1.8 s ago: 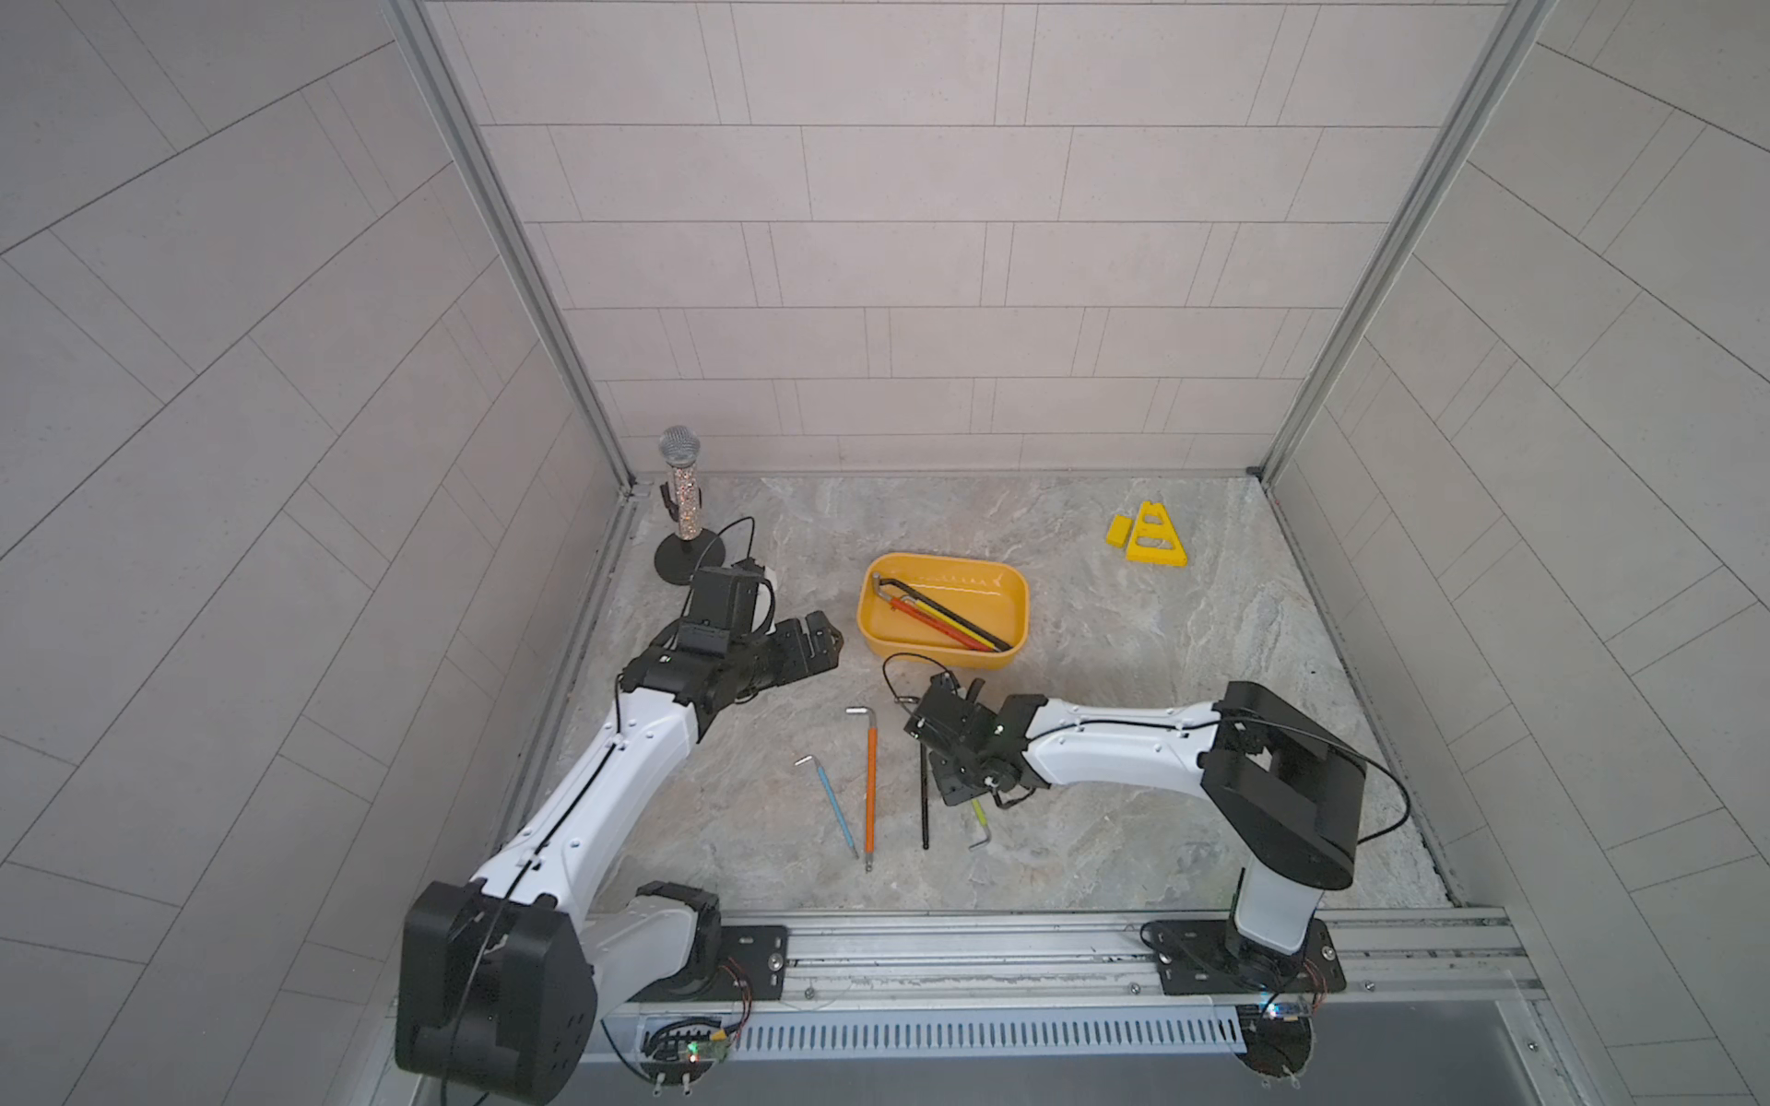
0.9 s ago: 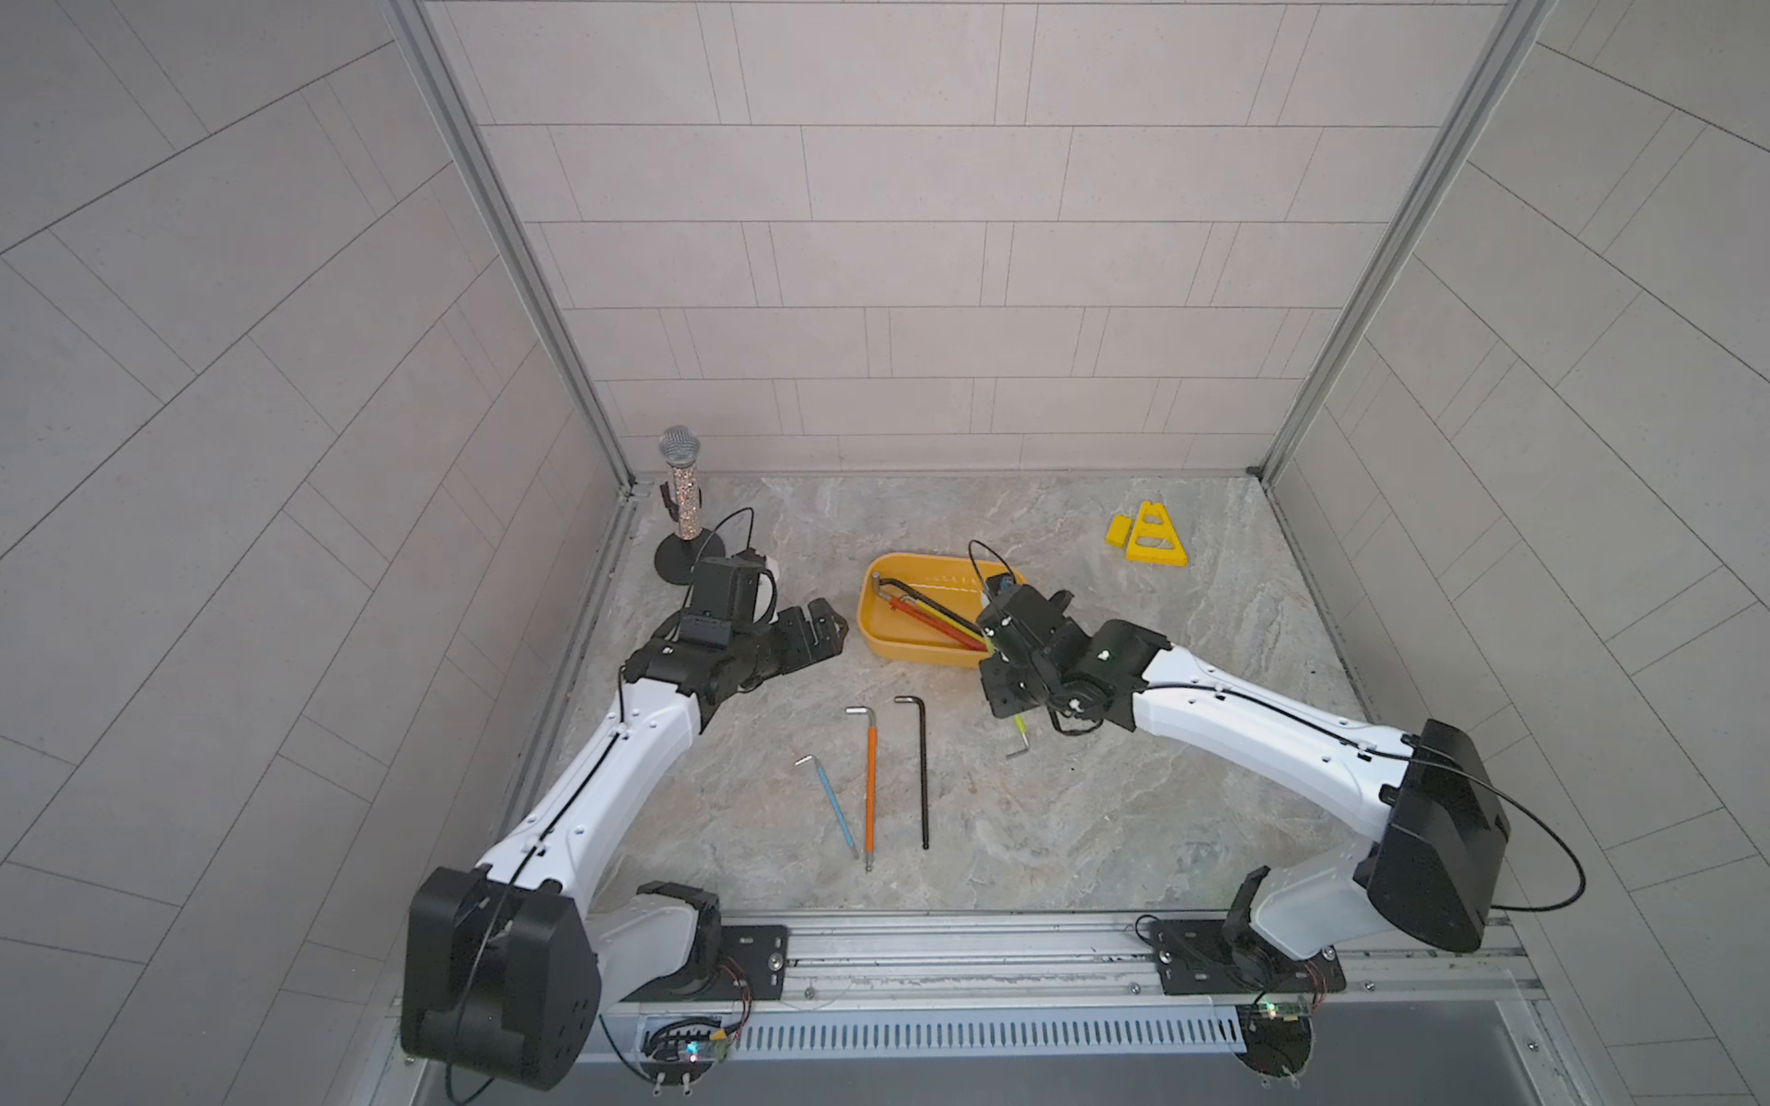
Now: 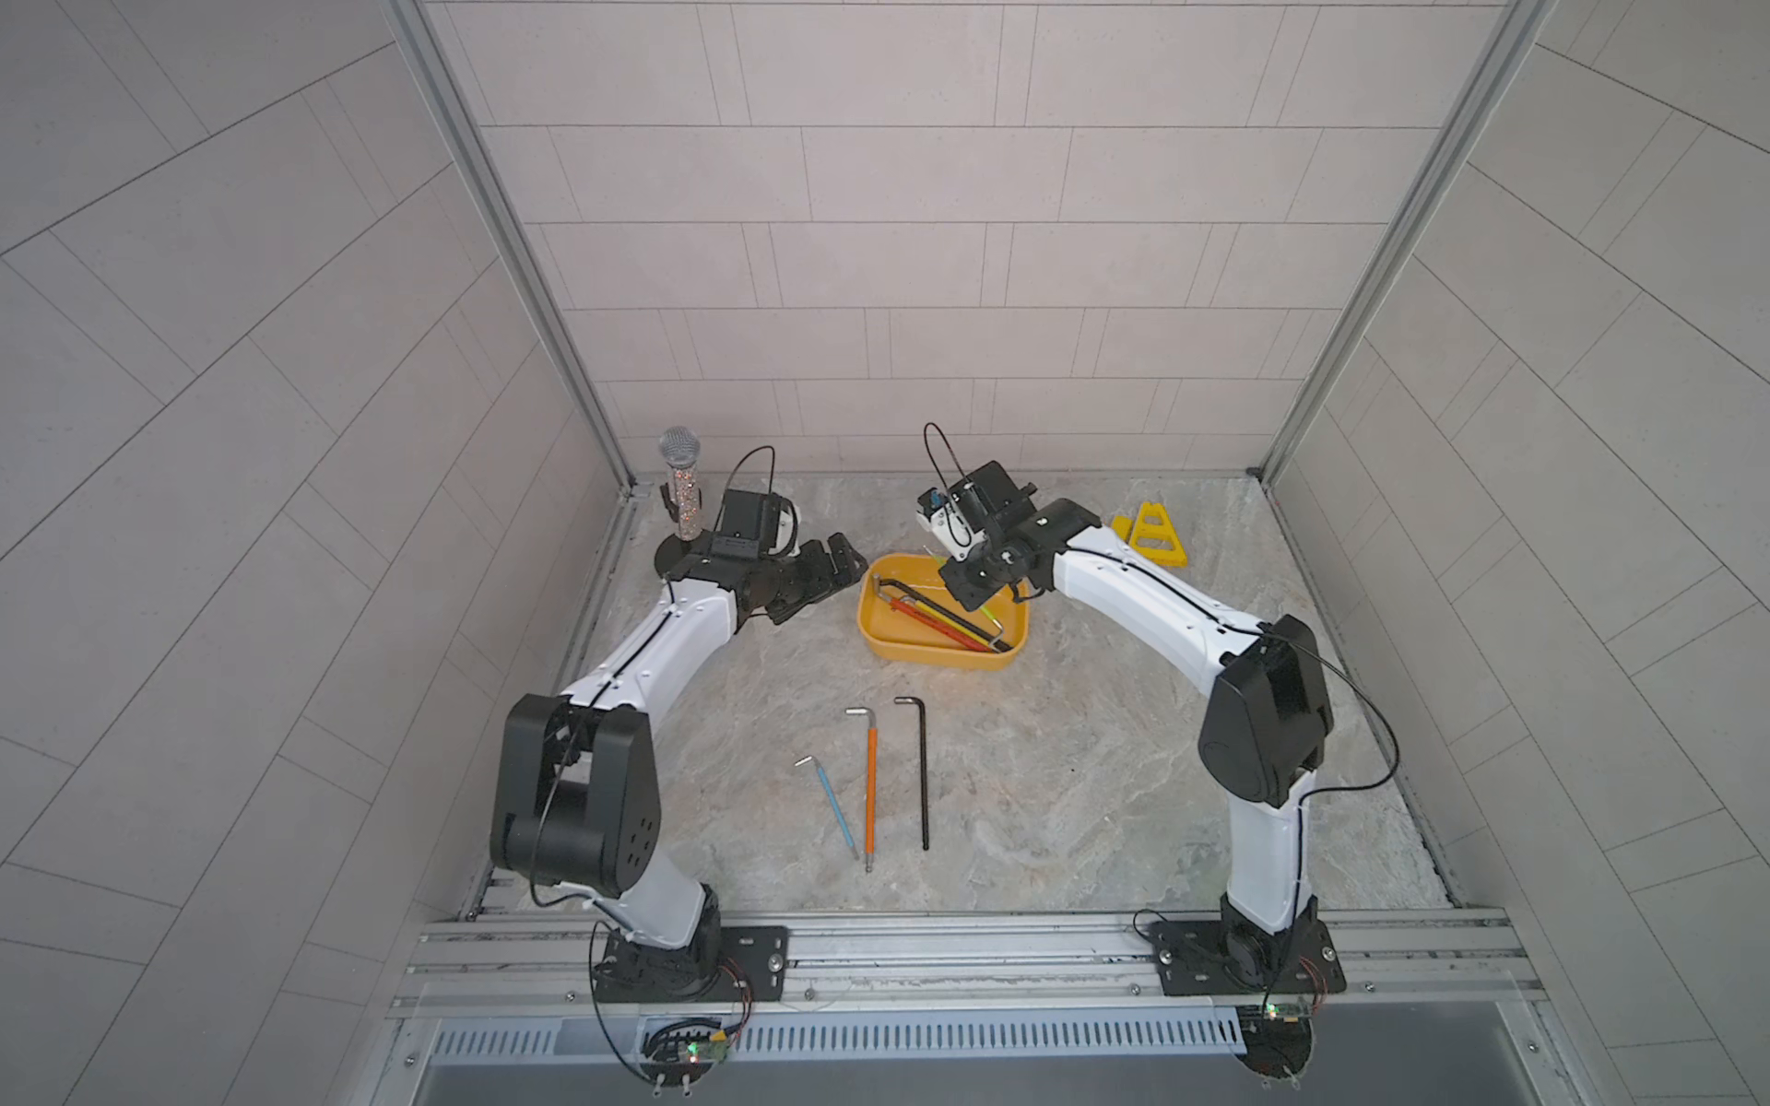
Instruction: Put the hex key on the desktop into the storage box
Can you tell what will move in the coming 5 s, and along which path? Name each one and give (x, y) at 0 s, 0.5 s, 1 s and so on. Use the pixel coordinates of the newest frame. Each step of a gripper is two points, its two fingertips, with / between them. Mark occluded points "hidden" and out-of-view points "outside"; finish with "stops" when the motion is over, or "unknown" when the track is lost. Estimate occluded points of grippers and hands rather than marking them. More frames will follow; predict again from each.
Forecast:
yellow-green hex key: (979, 594) (954, 614) stops
left gripper: (863, 572)/(841, 536) (860, 570)/(835, 536) (857, 567)/(832, 534) (855, 572)/(827, 539) (848, 614)/(815, 586) (845, 636)/(812, 608) (826, 639)/(793, 612) (812, 635)/(778, 608) (808, 634)/(775, 608) stops
right gripper: (962, 603)/(982, 589) (938, 611)/(957, 600) (935, 614)/(962, 603) (968, 594)/(996, 581) (1018, 654)/(1047, 641) (1004, 734)/(1038, 722) (956, 774)/(992, 764) (917, 782)/(953, 774) (906, 796)/(942, 788) stops

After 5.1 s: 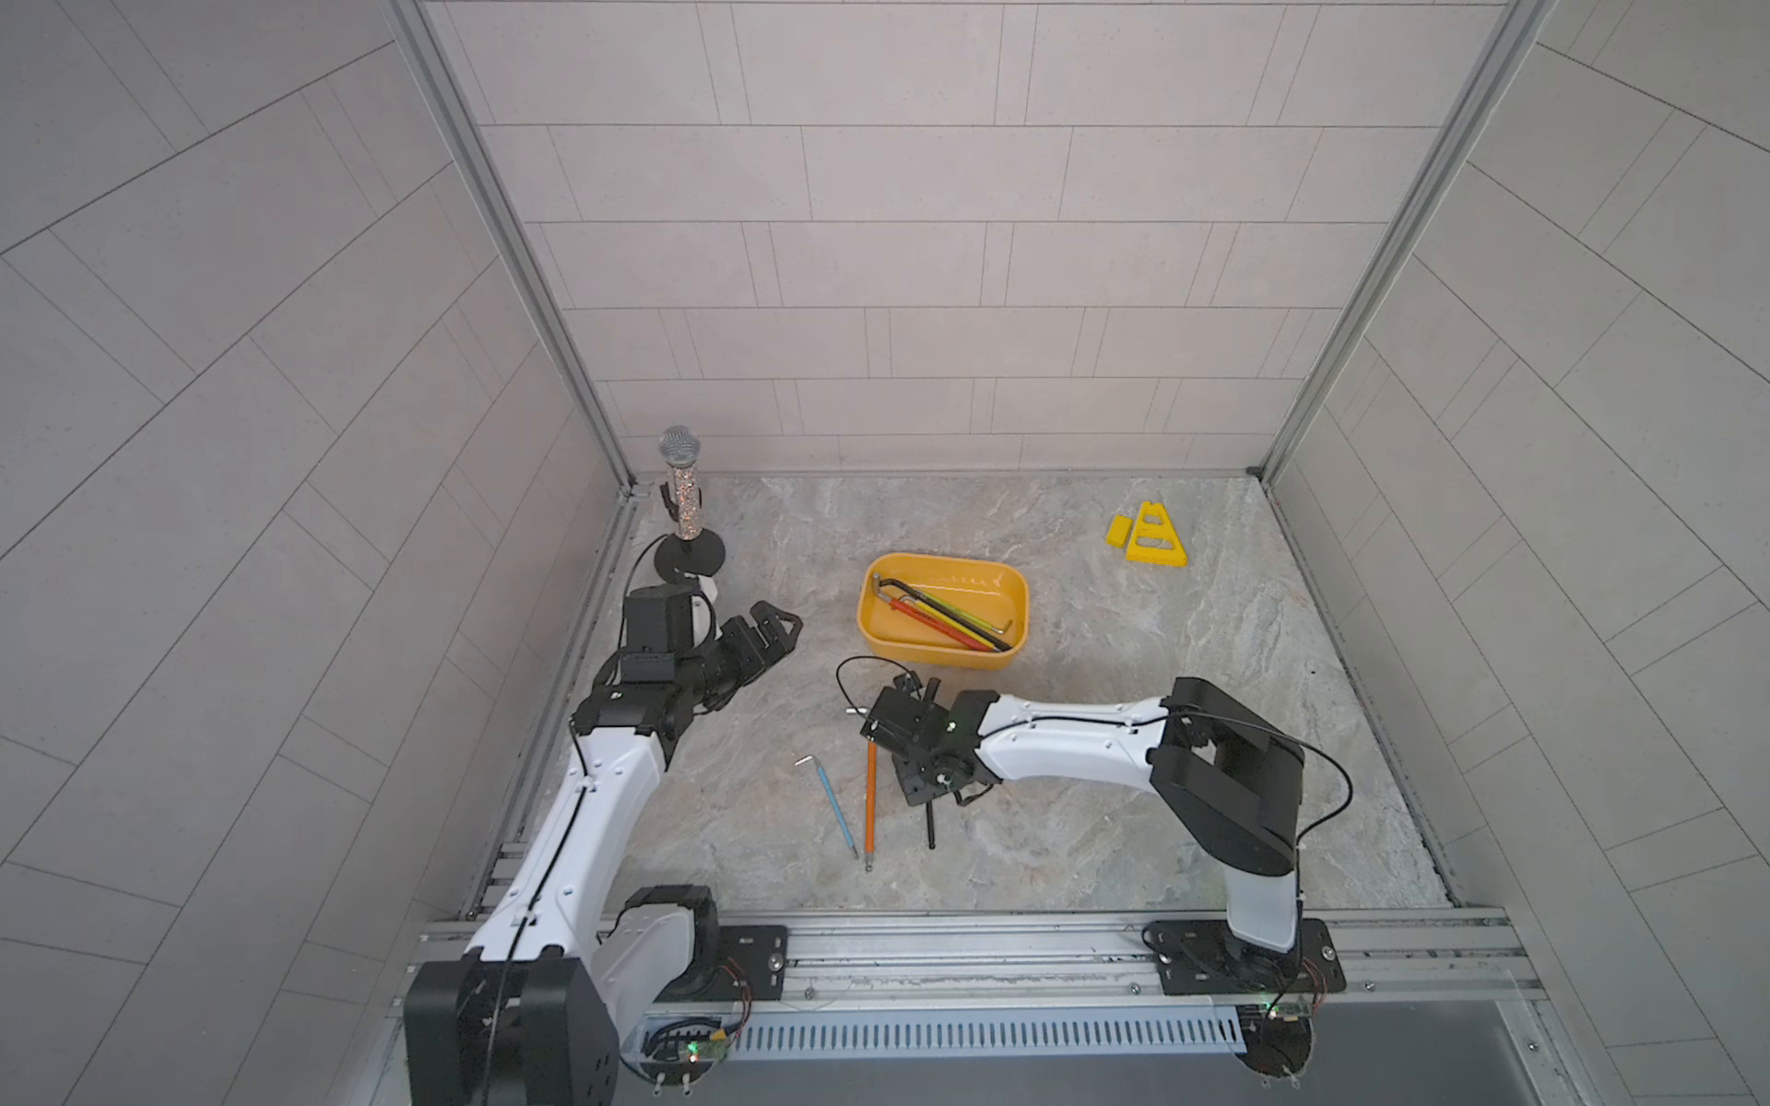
black hex key: (924, 769) (926, 769) (944, 766) (986, 717) (992, 641) (949, 581) (943, 589) (946, 597) (954, 608) stops
left gripper: (799, 628)/(766, 603) (799, 628)/(766, 603) (804, 627)/(770, 602) (814, 610)/(778, 586) (830, 559)/(792, 537) (832, 550)/(796, 525) (830, 547)/(791, 523) (830, 547)/(791, 523) (827, 553)/(788, 528) (805, 607)/(766, 587) (800, 654)/(762, 628)
right gripper: (913, 802)/(938, 794) (915, 796)/(940, 788) (934, 794)/(961, 785) (978, 746)/(1003, 738) (991, 674)/(1014, 665) (951, 603)/(971, 592) (946, 608)/(965, 597) (943, 614)/(962, 603) (949, 617)/(976, 603) (972, 615)/(1001, 604) (937, 720)/(970, 710)

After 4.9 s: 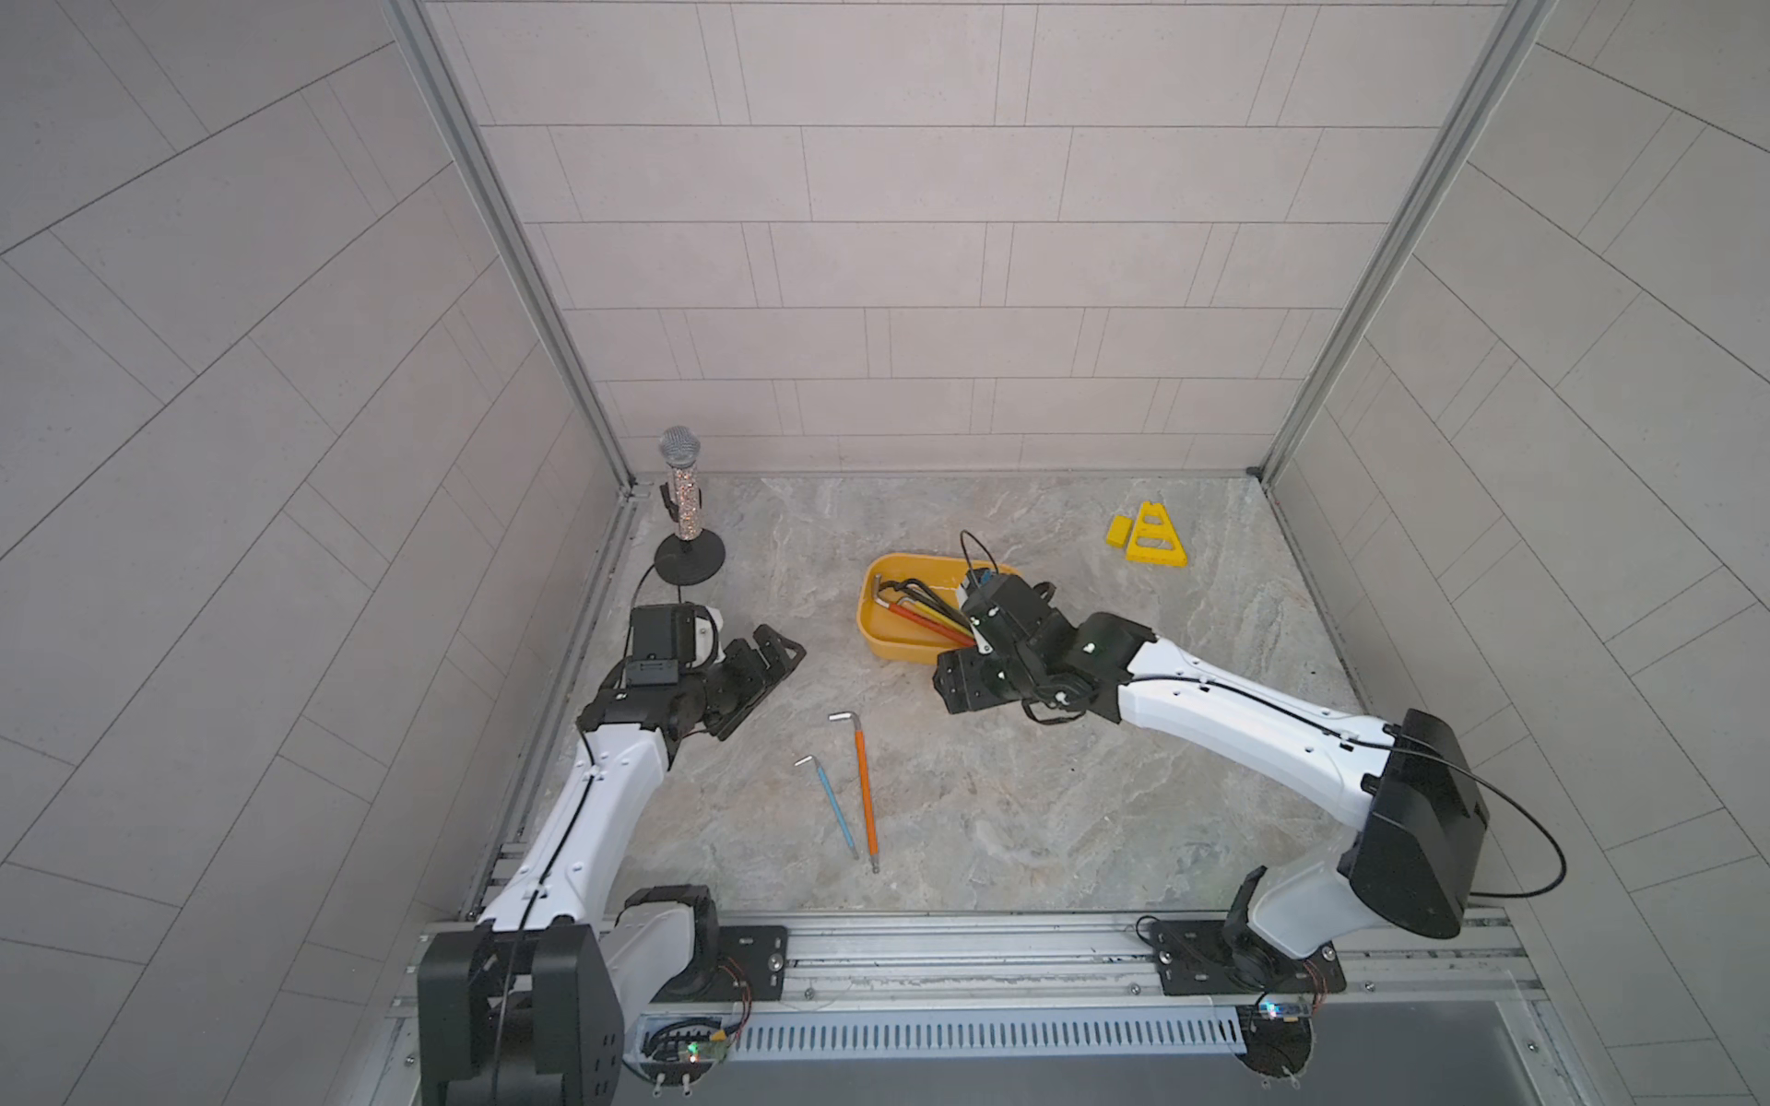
orange hex key: (863, 788) (863, 788) (863, 788) (878, 788) (888, 788) (889, 788) (898, 790) (936, 762) (980, 708) (1006, 654) (986, 609)
left gripper: (805, 653)/(766, 628) (766, 664)/(736, 628) (759, 681)/(728, 642) (758, 683)/(727, 643) (758, 683)/(728, 641) (761, 683)/(731, 642) (767, 682)/(736, 643) (784, 657)/(752, 622) (804, 620)/(770, 590) (820, 583)/(786, 557) (825, 560)/(794, 532)
right gripper: (946, 711)/(979, 700) (877, 782)/(913, 774) (857, 800)/(891, 791) (868, 807)/(896, 799) (877, 811)/(902, 802) (877, 814)/(902, 805) (887, 818)/(912, 810) (926, 789)/(951, 780) (971, 734)/(996, 726) (1000, 681)/(1024, 672) (981, 636)/(1003, 624)

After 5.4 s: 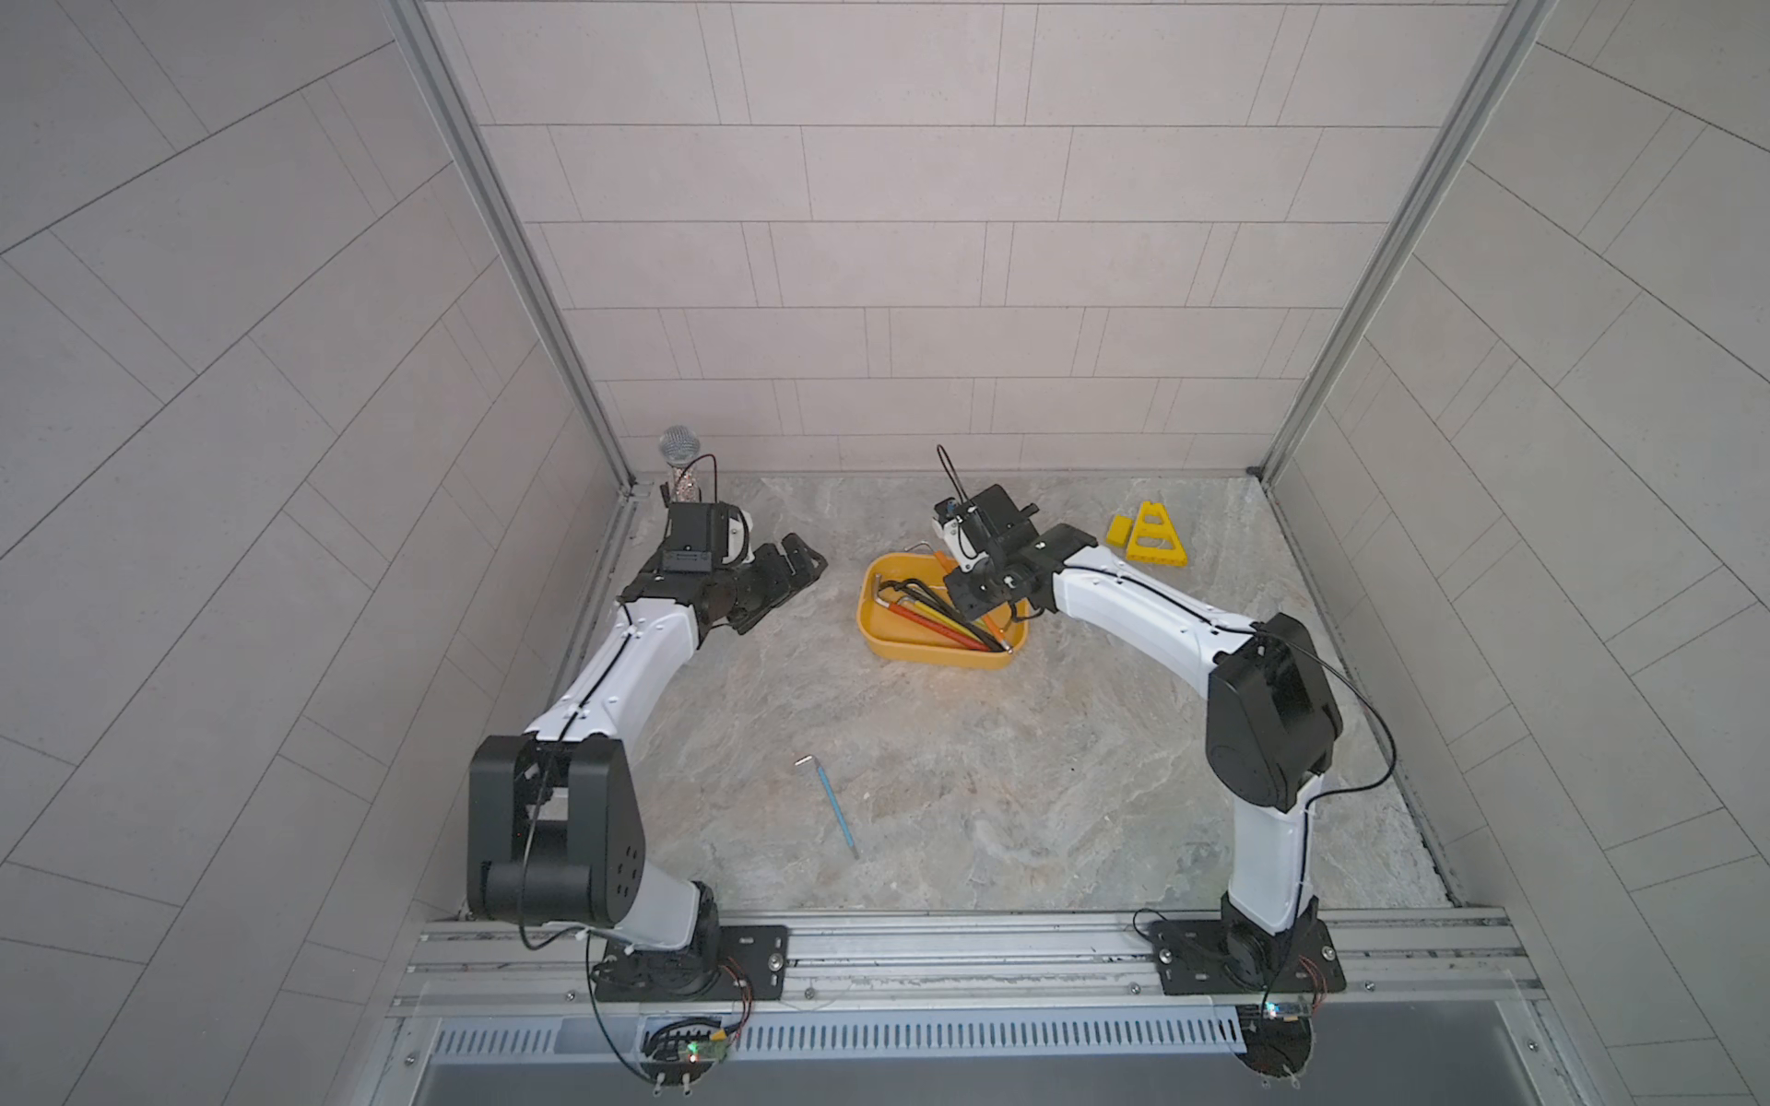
left gripper: (827, 564)/(794, 534) (819, 564)/(788, 534) (812, 564)/(781, 534) (799, 564)/(769, 534) (785, 564)/(755, 534) (780, 564)/(749, 534) (780, 564)/(747, 534) (780, 564)/(747, 534) (780, 564)/(747, 534) (780, 564)/(749, 534) (802, 570)/(772, 539)
right gripper: (965, 614)/(985, 600) (949, 616)/(969, 604) (945, 621)/(971, 608) (931, 666)/(962, 658) (866, 782)/(902, 771) (819, 835)/(855, 824) (819, 853)/(848, 840) (831, 855)/(854, 843) (857, 841)/(877, 832) (882, 818)/(902, 810) (924, 774)/(943, 766)

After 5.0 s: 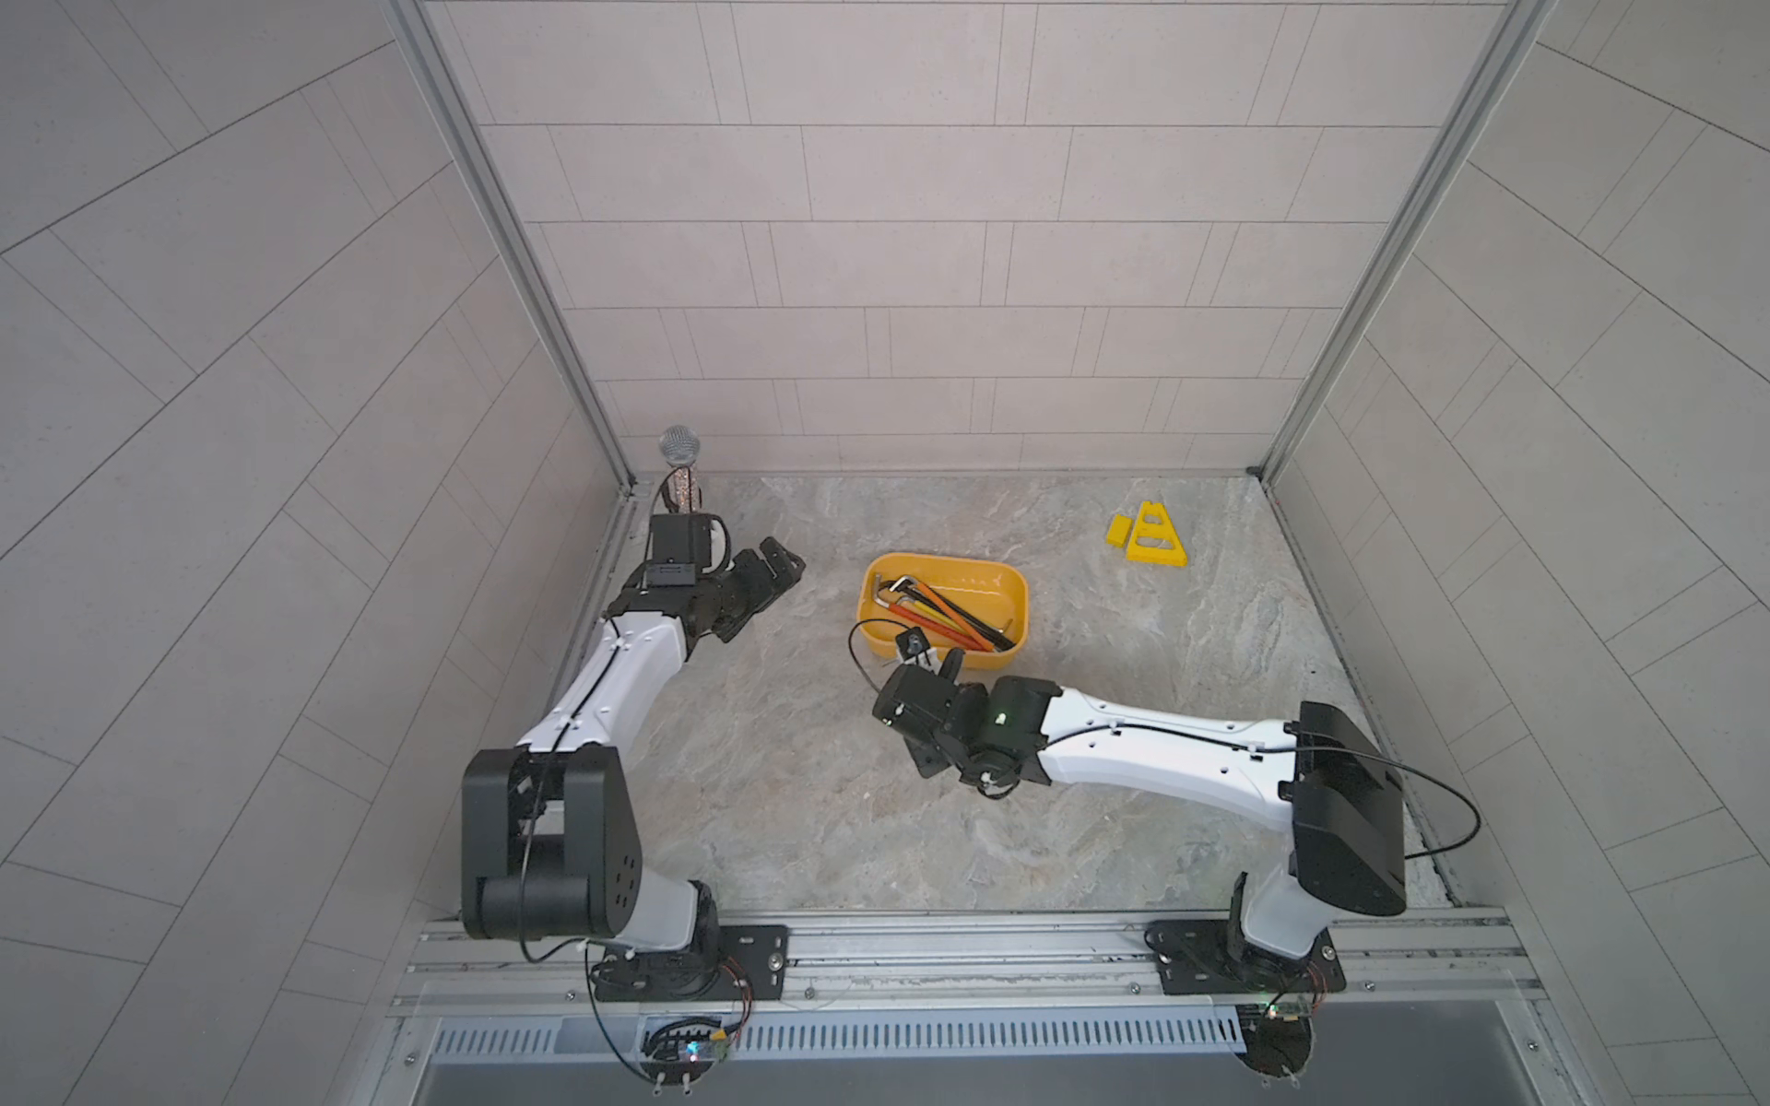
left gripper: (802, 570)/(772, 539) (832, 575)/(807, 542) (830, 559)/(804, 526) (830, 561)/(802, 528) (827, 564)/(802, 530) (795, 600)/(774, 562) (772, 629)/(738, 597) (772, 633)/(703, 623) (771, 635)/(674, 643) stops
right gripper: (924, 774)/(943, 766) (965, 695)/(985, 686) (974, 630)/(993, 618) (962, 625)/(982, 611) (969, 627)/(998, 613) (1032, 631)/(1045, 600) (1098, 635)/(1119, 604) (1145, 640)/(1219, 640) (1181, 642)/(1296, 666) (1165, 631)/(1274, 651) (1154, 629)/(1259, 643)

